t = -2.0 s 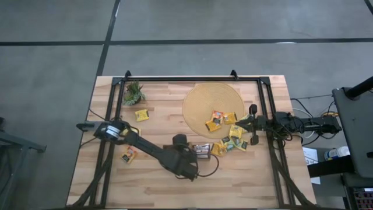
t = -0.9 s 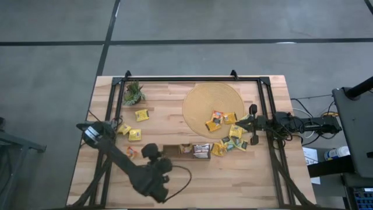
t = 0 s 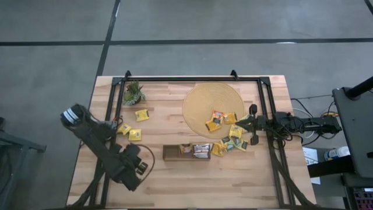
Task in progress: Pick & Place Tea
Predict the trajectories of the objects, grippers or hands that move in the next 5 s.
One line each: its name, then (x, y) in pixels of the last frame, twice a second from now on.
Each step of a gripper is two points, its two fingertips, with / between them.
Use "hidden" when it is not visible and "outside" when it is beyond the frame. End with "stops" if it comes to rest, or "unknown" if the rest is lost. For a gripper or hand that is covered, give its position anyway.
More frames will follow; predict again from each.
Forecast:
orange tea packet: hidden hidden hidden hidden hidden (168, 149) (181, 149) (185, 149) stops
robot's left gripper: (134, 155)/(138, 158) (131, 154)/(136, 157) (132, 152)/(136, 154) (138, 158)/(138, 158) (157, 158)/(157, 159) (172, 154)/(172, 154) (184, 154)/(184, 155) (186, 150)/(185, 150) (188, 148)/(188, 148) (188, 148)/(187, 148) (190, 149)/(185, 150)

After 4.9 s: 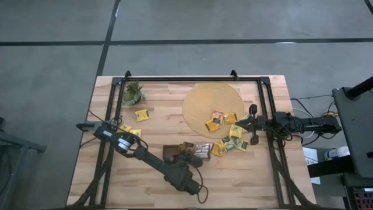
robot's left gripper: (189, 149)/(185, 150) (190, 145)/(186, 147) (175, 133)/(178, 141) (175, 138)/(178, 146) (166, 132)/(168, 139) (150, 131)/(149, 138) (134, 138)/(129, 145) (135, 149)/(130, 156) (138, 151)/(133, 158) stops

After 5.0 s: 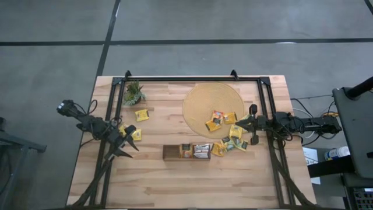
robot's right gripper: (235, 124)/(235, 124) (247, 113)/(247, 113) (273, 102)/(273, 102) (253, 98)/(253, 98) (236, 102)/(236, 102) (227, 111)/(227, 111) (224, 123)/(225, 119) (221, 126)/(222, 119) (220, 124)/(220, 119) (218, 123)/(219, 119) (217, 121)/(217, 120)

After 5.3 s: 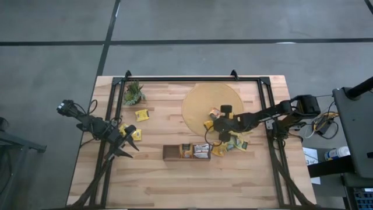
orange tea packet: (214, 115) (210, 116) (207, 131) (196, 145) (186, 151) (182, 151) (185, 151) stops
robot's right gripper: (217, 120)/(217, 120) (211, 118)/(211, 118) (208, 134)/(208, 134) (198, 146)/(198, 146) (188, 152)/(188, 152) (186, 149)/(186, 149) (190, 146)/(190, 146) (194, 145)/(194, 145) (195, 148)/(194, 145) (209, 149)/(208, 143) (220, 149)/(220, 145)

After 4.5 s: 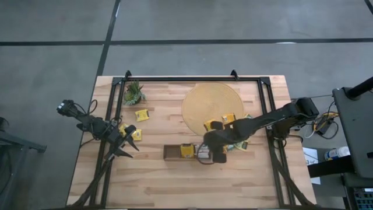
yellow tea packet: (220, 149) (220, 149) (220, 149) (220, 150) (219, 145) (214, 123) (200, 122) (195, 125) (193, 127) (191, 130) (190, 135)
robot's left gripper: (138, 151)/(133, 158) (138, 152)/(133, 158) (138, 152)/(133, 158) (138, 152)/(133, 158) (138, 150)/(133, 157) (143, 121)/(143, 128) (140, 118)/(139, 123) (156, 125)/(157, 132) (179, 130)/(181, 138) (183, 124)/(186, 131) (188, 130)/(189, 132)
robot's right gripper: (209, 149)/(208, 143) (220, 149)/(220, 145) (223, 150)/(223, 146) (222, 149)/(222, 147) (224, 146)/(224, 146) (222, 122)/(222, 122) (206, 123)/(206, 123) (200, 126)/(200, 126) (200, 128)/(200, 128) stops

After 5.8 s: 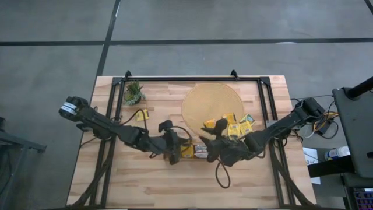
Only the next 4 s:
yellow tea packet: (188, 142) (185, 150) hidden hidden hidden hidden hidden hidden (186, 151)
robot's left gripper: (188, 140)/(188, 140) (186, 150)/(186, 150) (187, 152)/(187, 152) (191, 150)/(191, 150) (187, 157)/(187, 157) (189, 152)/(189, 152) (188, 150)/(189, 155) (186, 148)/(186, 154) (171, 139)/(171, 145)
robot's right gripper: (200, 135)/(201, 128) (210, 137)/(212, 128) stops

